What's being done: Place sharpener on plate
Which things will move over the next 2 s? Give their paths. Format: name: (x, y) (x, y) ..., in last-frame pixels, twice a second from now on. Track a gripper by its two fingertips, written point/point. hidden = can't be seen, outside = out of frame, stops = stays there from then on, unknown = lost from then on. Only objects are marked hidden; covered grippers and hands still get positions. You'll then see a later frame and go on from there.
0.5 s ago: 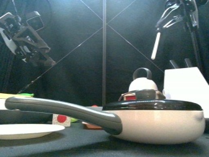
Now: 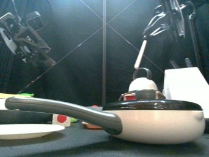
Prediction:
white sharpener with black handle: (142, 49) (122, 59) (108, 86) (104, 100) (101, 108)
right gripper: (143, 35)/(146, 39) (127, 44)/(130, 48) (112, 64)/(115, 68) (110, 74)/(115, 81) (108, 81)/(115, 89)

